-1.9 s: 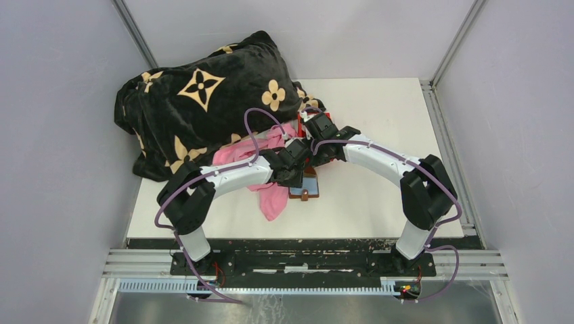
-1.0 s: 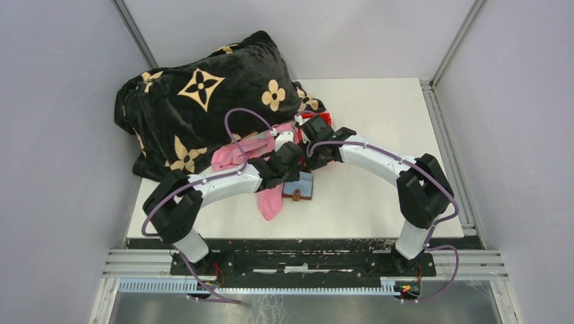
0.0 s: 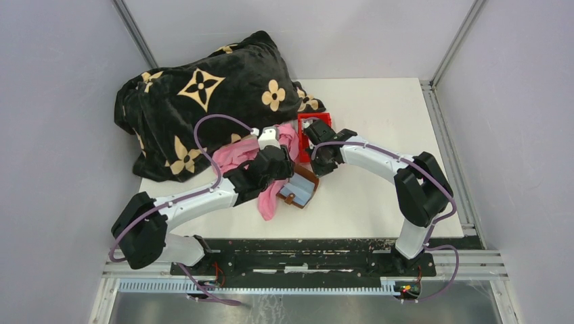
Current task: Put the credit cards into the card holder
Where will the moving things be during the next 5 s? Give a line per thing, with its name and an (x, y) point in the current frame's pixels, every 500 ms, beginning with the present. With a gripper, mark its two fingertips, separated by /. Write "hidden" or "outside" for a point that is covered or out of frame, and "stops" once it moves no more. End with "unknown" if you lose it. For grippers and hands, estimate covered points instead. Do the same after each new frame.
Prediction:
robot's left gripper: (285, 163)/(293, 162) (286, 183)/(292, 183) (288, 197)/(293, 197) (297, 205)/(303, 206) (325, 202)/(331, 203) (325, 187)/(333, 188) (294, 186)/(301, 187) (283, 200)/(286, 200) (282, 205)/(284, 206) (297, 205)/(299, 206) (308, 206)/(311, 207)
robot's right gripper: (317, 176)/(317, 176) (318, 177)/(318, 177) (315, 174)/(315, 174) (310, 167)/(310, 167) (306, 163)/(307, 163) (299, 155)/(310, 151) (320, 153)/(326, 152) (326, 173)/(326, 173) (320, 177)/(320, 177) (316, 172)/(316, 172) (315, 174)/(315, 174)

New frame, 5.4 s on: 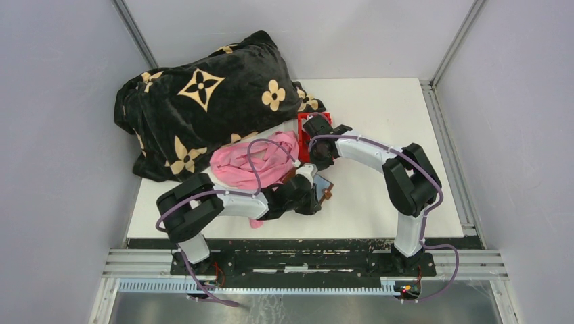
brown card holder with blue lining: (309, 183) (310, 184) (310, 185) (310, 185) (310, 185) (310, 185) (314, 184) (318, 186) (322, 191) stops
robot's left gripper: (317, 206)/(320, 206) (324, 202)/(329, 204) (314, 191)/(321, 193) (303, 186)/(311, 188) (298, 185)/(305, 186) (302, 188)/(308, 189) (306, 191)/(312, 191) (317, 196)/(322, 195) (324, 201)/(329, 199) stops
robot's right gripper: (314, 170)/(314, 170) (318, 158)/(327, 157) (319, 152)/(329, 151) (317, 147)/(328, 146) (311, 134)/(322, 133) (311, 128)/(321, 127) (309, 126)/(320, 125) (311, 124)/(320, 124) (309, 124)/(316, 125) (308, 124)/(313, 124) (309, 123)/(312, 123)

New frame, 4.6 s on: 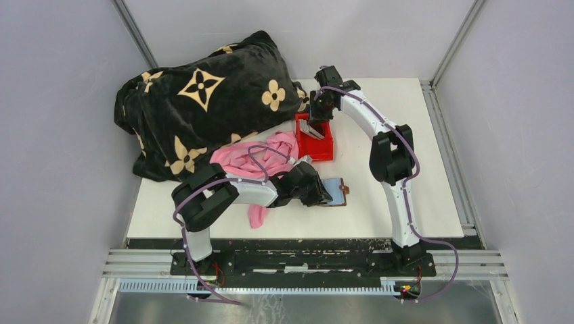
brown card holder with blue lining: (326, 192) (326, 192) (326, 192) (326, 192) (326, 192) (325, 192) (322, 194) (319, 195) (318, 195) (314, 192) (313, 191)
black credit card: (317, 129) (317, 129) (318, 128) (319, 128) (320, 127) (323, 127) (324, 126) (324, 125) (323, 142) (324, 162) (320, 177)
robot's left gripper: (327, 201)/(331, 200) (327, 201)/(331, 200) (326, 202)/(331, 200) (326, 202)/(331, 200) (327, 202)/(331, 200) (326, 201)/(331, 199) (318, 203)/(325, 201) (317, 201)/(325, 197) (313, 199)/(322, 195) (300, 197)/(308, 193) (302, 193)/(310, 188)
robot's right gripper: (308, 122)/(312, 123) (310, 123)/(312, 123) (313, 121)/(314, 121) (313, 123)/(315, 123) (315, 123)/(316, 123) (325, 123)/(325, 123) (327, 121)/(327, 121) (327, 119)/(327, 119) (327, 137)/(327, 137) (329, 156)/(329, 156) (326, 177)/(326, 177)

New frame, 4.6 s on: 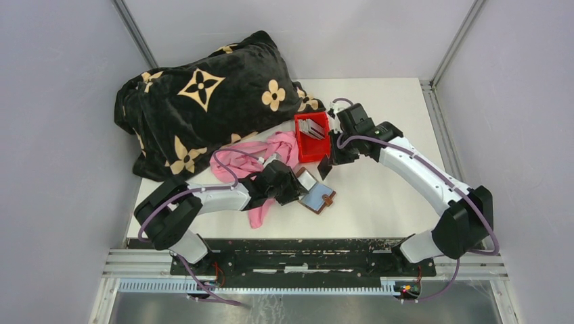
black credit card: (325, 167) (318, 180) (314, 188) (311, 189) (309, 188) (308, 187) (305, 188) (303, 190) stops
robot's left gripper: (299, 196)/(308, 191) (301, 192)/(309, 187) (299, 188)/(306, 183) (305, 189)/(310, 184) (300, 184)/(304, 180) (298, 183)/(302, 179) (301, 184)/(304, 180) (301, 184)/(303, 181) (303, 185)/(303, 184) stops
robot's right gripper: (329, 163)/(329, 163) (325, 179)/(325, 179) (320, 184)/(320, 184) (319, 183)/(319, 183) (319, 183)/(319, 183) (320, 181)/(320, 181) (316, 184)/(316, 184) stops

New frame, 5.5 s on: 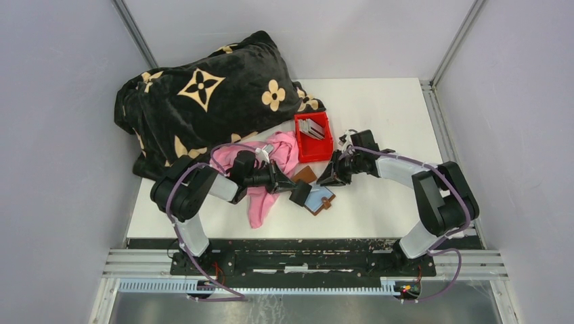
black credit card: (300, 192) (300, 190) (300, 186) (300, 183) (296, 189) (296, 186) (298, 179) (301, 181) (303, 182) (304, 186) (304, 189)
robot's left gripper: (298, 186)/(298, 186) (298, 183)/(298, 183) (298, 179)/(298, 179) (297, 173)/(297, 173) (293, 185)/(293, 185) (294, 179)/(294, 179) (297, 172)/(297, 172) (301, 175)/(301, 175) (301, 176)/(301, 176) (303, 181)/(303, 181) (303, 185)/(303, 185)
robot's right gripper: (317, 182)/(320, 184) (316, 196)/(316, 196) (313, 197)/(313, 197) (310, 186)/(310, 186) (306, 178)/(306, 178) (306, 177)/(306, 177) (309, 178)/(309, 178) (313, 174)/(314, 174) (321, 180)/(323, 180) (319, 201)/(321, 200) (318, 213)/(319, 212)

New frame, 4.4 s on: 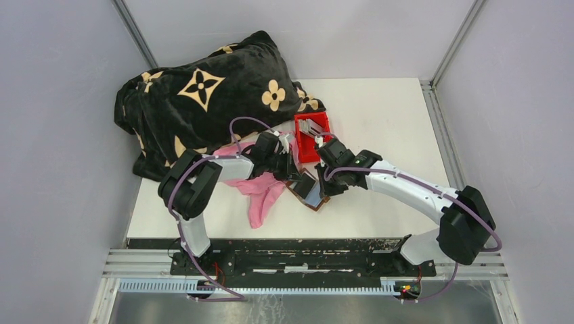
robot's right gripper: (321, 196)/(322, 196) (317, 212)/(317, 212) (323, 212)/(324, 212) (329, 210)/(329, 210) (333, 207)/(333, 207) stops

